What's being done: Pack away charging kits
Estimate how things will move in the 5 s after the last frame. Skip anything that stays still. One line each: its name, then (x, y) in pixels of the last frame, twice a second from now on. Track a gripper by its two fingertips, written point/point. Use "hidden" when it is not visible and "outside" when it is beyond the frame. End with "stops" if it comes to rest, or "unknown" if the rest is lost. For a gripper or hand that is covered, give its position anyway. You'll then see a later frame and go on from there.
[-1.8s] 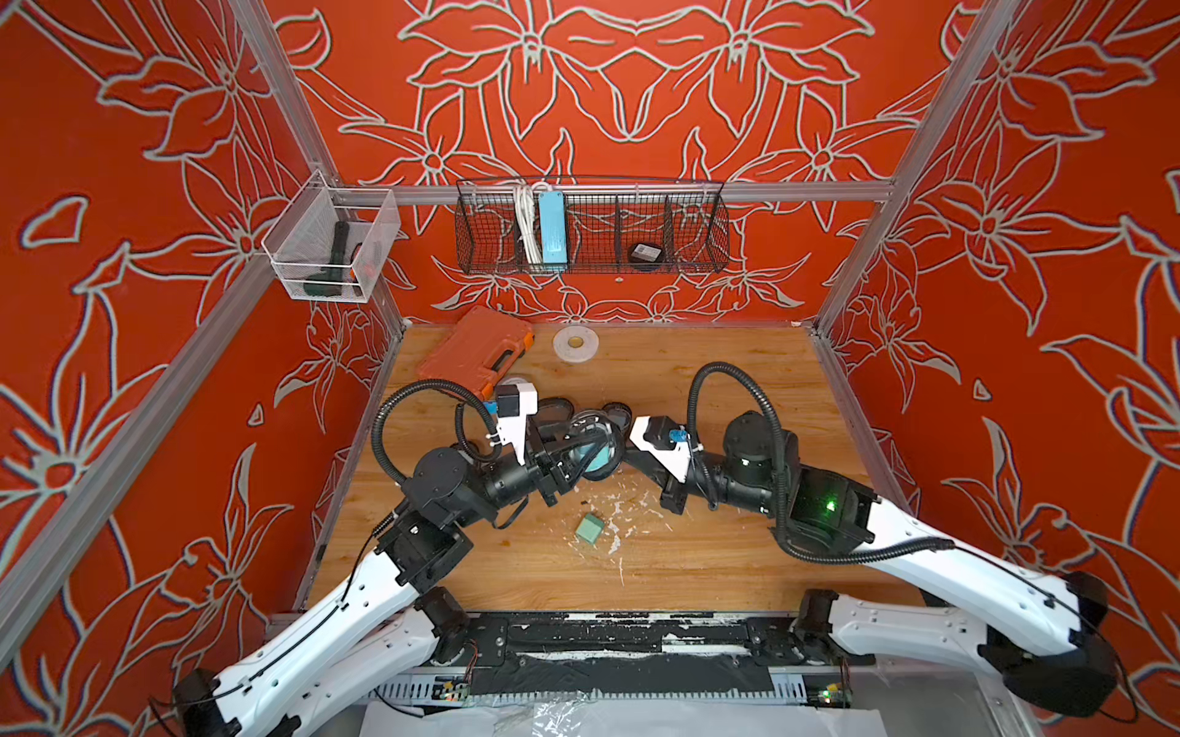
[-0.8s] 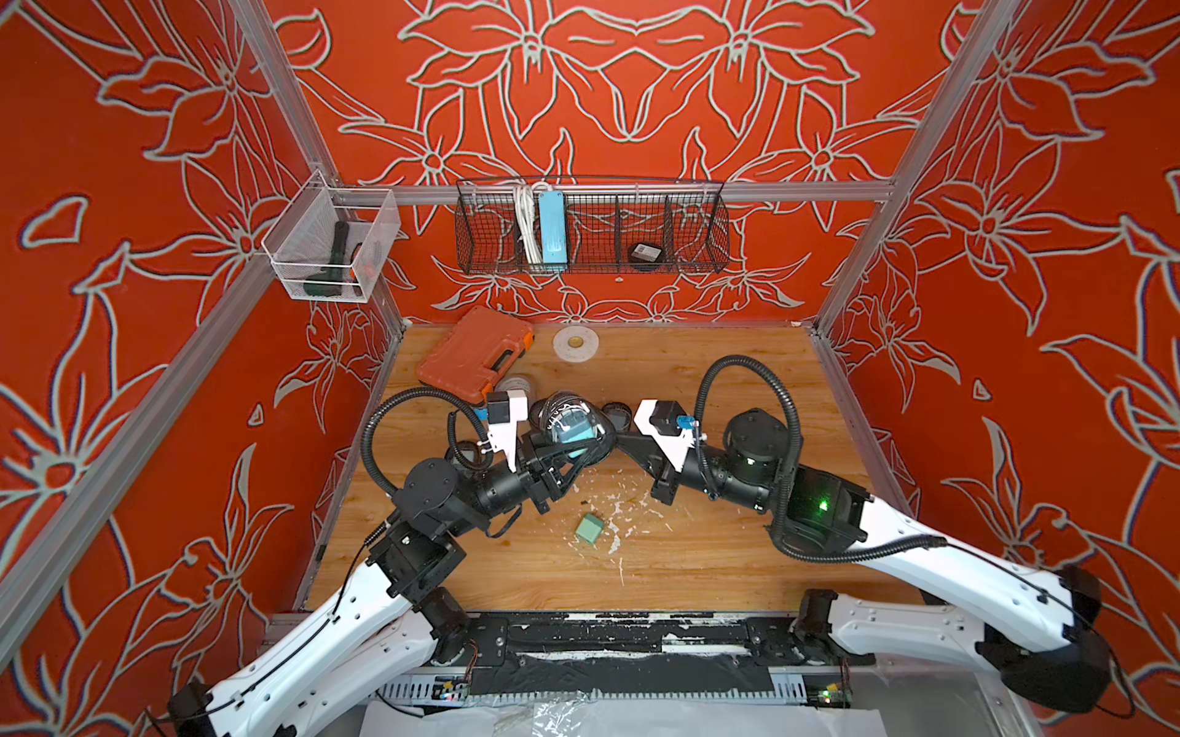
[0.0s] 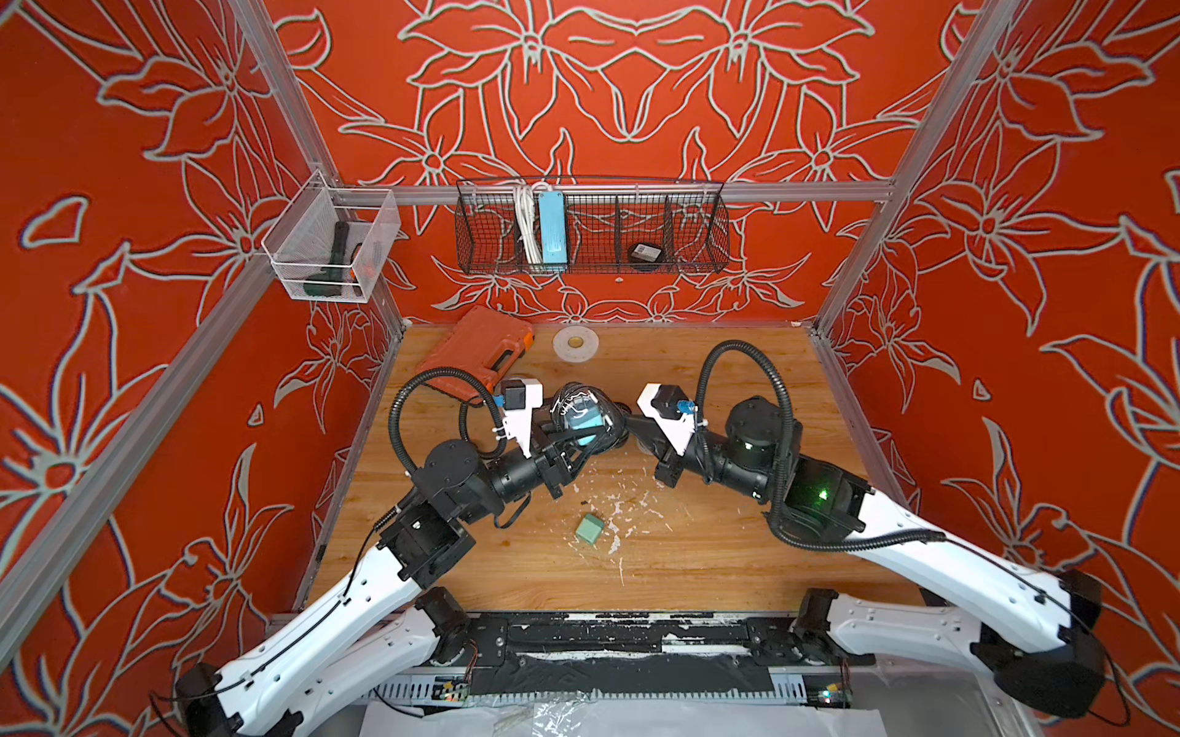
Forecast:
black-rimmed clear pouch with teal charger: (584, 418) (599, 418) (605, 411) (608, 402) (624, 414) (606, 384) (598, 380) (590, 378) (581, 390) (588, 402) (599, 411)
left gripper: (597, 429)/(601, 440) (607, 431)/(610, 442) (614, 429)/(617, 440) (621, 430)/(626, 442) (578, 421)/(596, 461) (572, 408)/(592, 459) (579, 395)/(600, 427) (588, 382)/(610, 393) (586, 388)/(607, 397) (596, 401)/(610, 410) (608, 411)/(616, 422)
right gripper: (621, 418)/(619, 427) (629, 400)/(627, 409) (629, 386)/(627, 395) (629, 372)/(627, 380) (649, 384)/(647, 395) (634, 364)/(630, 376) (627, 367)/(624, 379) (622, 372)/(618, 385) (618, 379)/(614, 390) (624, 384)/(621, 394) (628, 390)/(627, 399)

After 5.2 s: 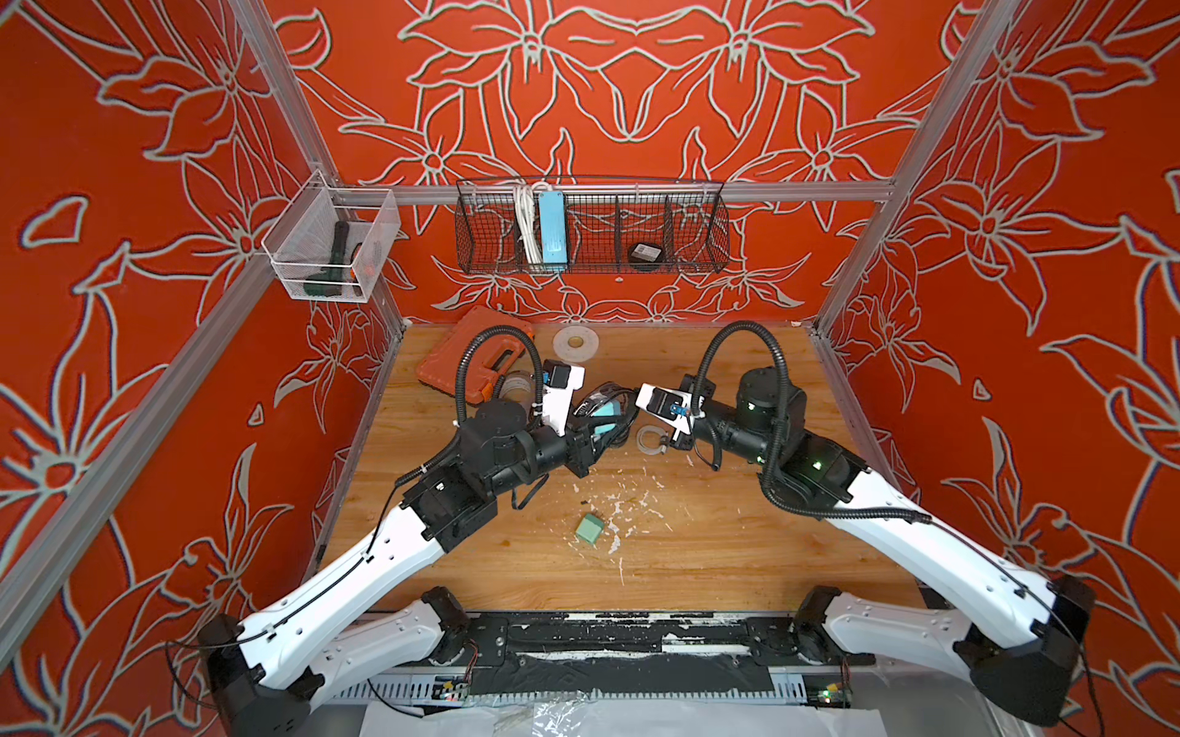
black-rimmed clear pouch with teal charger: (605, 415) (610, 420) (613, 425) (588, 434) (544, 446) (522, 455) (530, 458) stops
left gripper: (614, 415)/(619, 427) (616, 420)/(621, 433) (620, 425)/(623, 440) (593, 433)/(596, 448) (545, 442)/(549, 457) (519, 450)/(524, 464) (525, 449)/(530, 463) (527, 434)/(534, 451) (525, 404)/(535, 420) (555, 379)/(565, 397) (593, 370)/(596, 390)
right gripper: (629, 392)/(629, 402) (623, 394)/(623, 404) (631, 390)/(630, 410) (638, 395)/(639, 422) (644, 406)/(651, 438) (648, 416)/(658, 450) (651, 424)/(659, 458) (655, 434)/(662, 467) (655, 434)/(662, 465) (655, 419)/(658, 448) (653, 414)/(656, 444)

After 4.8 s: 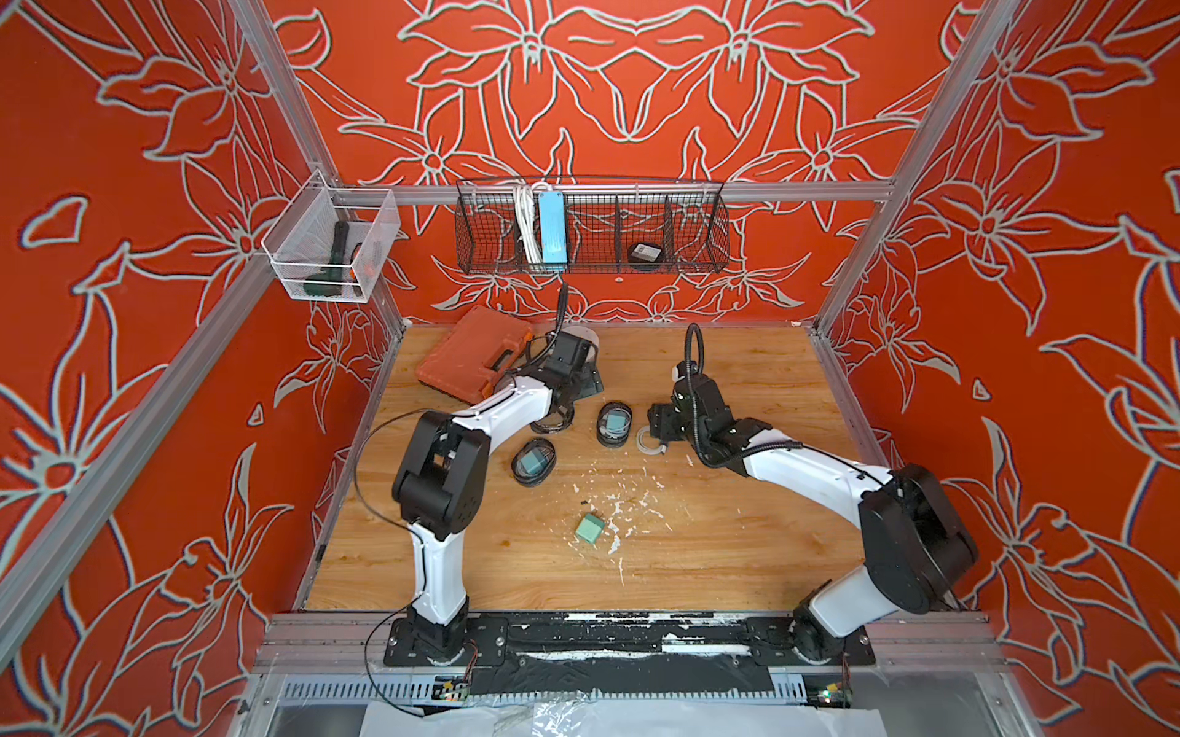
black-rimmed clear zip pouch: (551, 415) (553, 415) (566, 444) hidden (568, 448) stops
left gripper: (590, 370)/(599, 389) (597, 368)/(590, 392) (599, 427)/(584, 444) (614, 461)/(597, 477) (566, 424)/(551, 439) (595, 419)/(579, 436) (600, 432)/(585, 447) (605, 439)/(586, 453) (607, 439)/(588, 453) (594, 422)/(579, 439) (597, 433)/(582, 448)
right gripper: (651, 409)/(653, 439) (656, 422)/(660, 451) (669, 446)/(675, 475) (678, 459)/(688, 488) (671, 446)/(675, 475) (666, 448)/(671, 477) (666, 448)/(671, 477) (669, 448)/(673, 475) (662, 426)/(662, 453) stops

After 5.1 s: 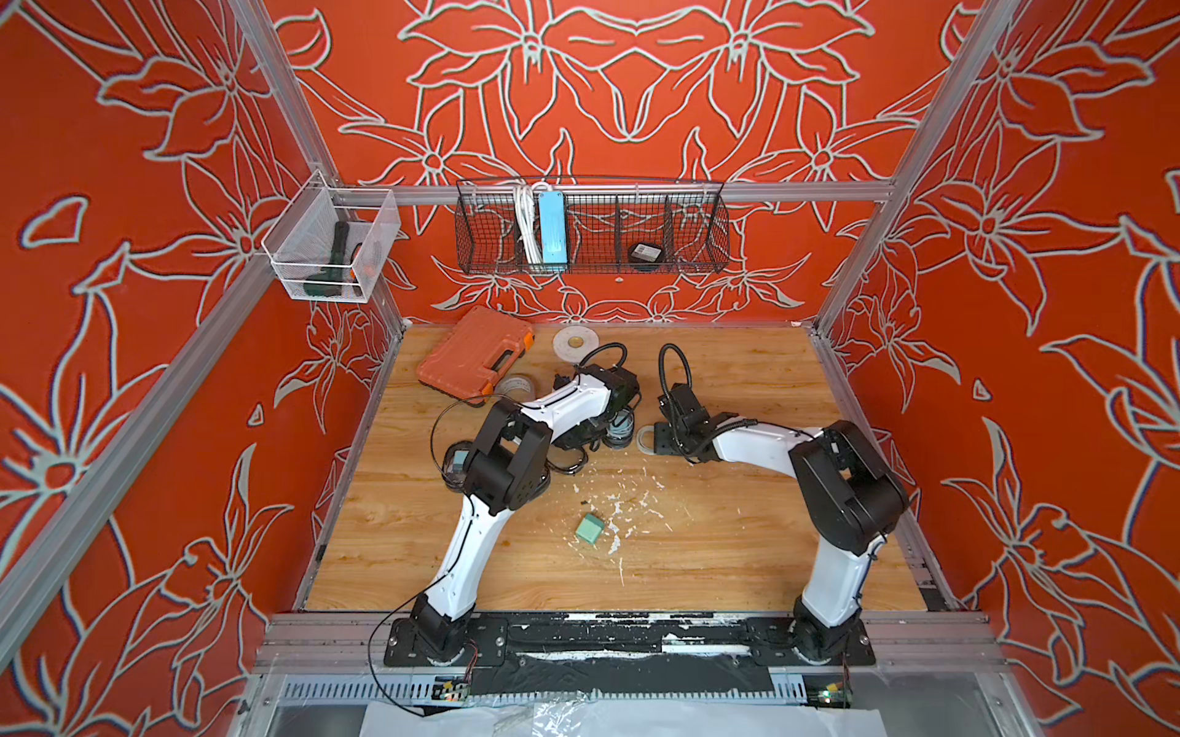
black-rimmed clear zip pouch: (564, 457) (563, 467) (563, 477) (561, 479) (566, 479) (574, 479) (575, 479) (583, 476) (609, 478) (638, 483) (643, 485)
left gripper: (597, 435)/(583, 450) (598, 445)/(583, 460) (599, 455)/(583, 470) (600, 462)/(583, 475) (607, 468)/(588, 481) (613, 470)/(594, 483) (614, 470)/(596, 483) (623, 471)/(605, 484) (634, 472)/(620, 488) (643, 472)/(634, 492) (649, 474)/(640, 494)
right gripper: (656, 427)/(656, 453) (655, 427)/(656, 453) (653, 426)/(655, 453) (658, 427)/(658, 453) (662, 431)/(662, 457) (664, 434)/(664, 460) (664, 435)/(664, 461) (662, 435)/(664, 454) (666, 435)/(667, 448) (671, 439)/(671, 448) (677, 442)/(677, 451)

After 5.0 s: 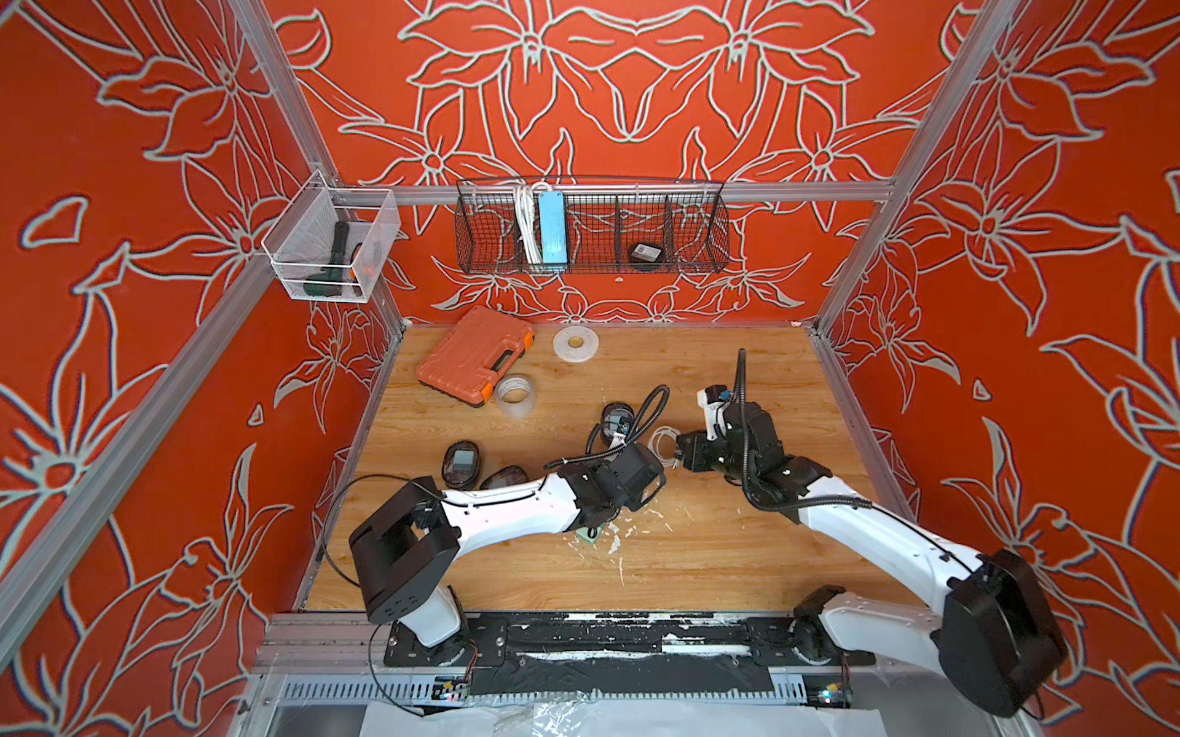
black-rimmed clear zip pouch: (643, 485) (651, 483) (646, 481) (647, 479) (641, 472) (607, 445) (560, 441) (555, 443) (555, 444) (560, 448) (579, 459)
coiled white cable: (666, 446) (658, 464) hidden hidden hidden hidden hidden hidden hidden (562, 448) (581, 459)
left gripper: (649, 474)/(640, 494) (656, 474)/(647, 496) (653, 475)/(646, 497) (655, 475)/(647, 497) (648, 469)/(642, 490) (610, 443)/(609, 461) (562, 446)/(566, 461) (557, 449)/(562, 462) (557, 450)/(562, 462) (559, 453)/(564, 466) (570, 462)/(575, 477)
right gripper: (677, 442)/(677, 451) (662, 455)/(664, 464) (656, 464)/(658, 474) (653, 464)/(656, 476) (649, 461)/(655, 481) (633, 473)/(650, 506) (602, 511)/(610, 542) (583, 520)/(592, 549) (594, 527)/(601, 551) (594, 525)/(601, 549) (618, 509)/(625, 532)

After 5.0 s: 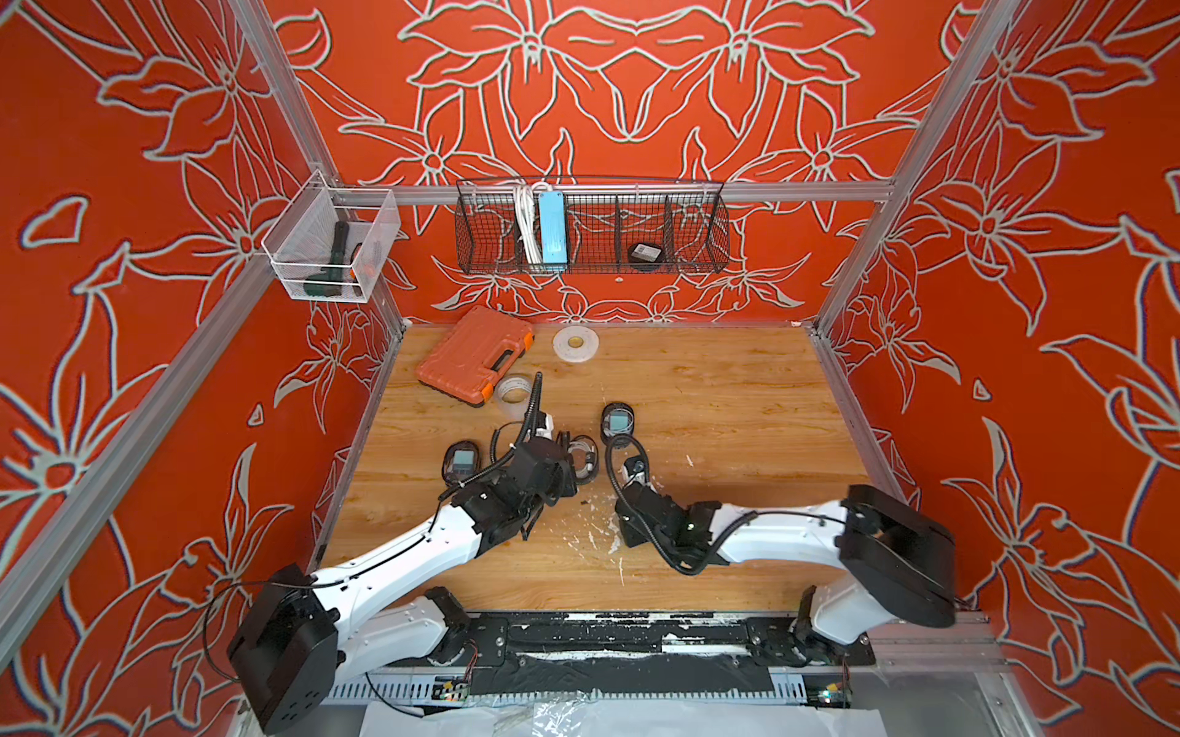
black-rimmed clear zip pouch: (579, 459) (618, 479) (618, 482) (620, 485) (621, 485) (621, 486) (625, 497) stops
coiled white cable: (581, 459) (618, 477) hidden hidden hidden hidden hidden hidden hidden hidden hidden
green charger cube: hidden (636, 478) (632, 479) hidden hidden hidden (625, 499) stops
left gripper: (570, 462)/(575, 477) (607, 481)/(610, 497) (613, 484)/(615, 501) (614, 487)/(616, 504) (614, 488)/(616, 505) (614, 488)/(616, 505) (618, 492)/(619, 509) (612, 488)/(610, 512) (607, 484)/(600, 515) (610, 485)/(605, 516) (616, 485)/(613, 512)
right gripper: (618, 509)/(625, 532) (627, 486)/(643, 474) (624, 490)/(638, 474) (623, 492)/(634, 475) (623, 492)/(634, 475) (625, 494)/(636, 475) (651, 499)/(645, 472) (649, 507)/(648, 479) (648, 515)/(650, 487) stops

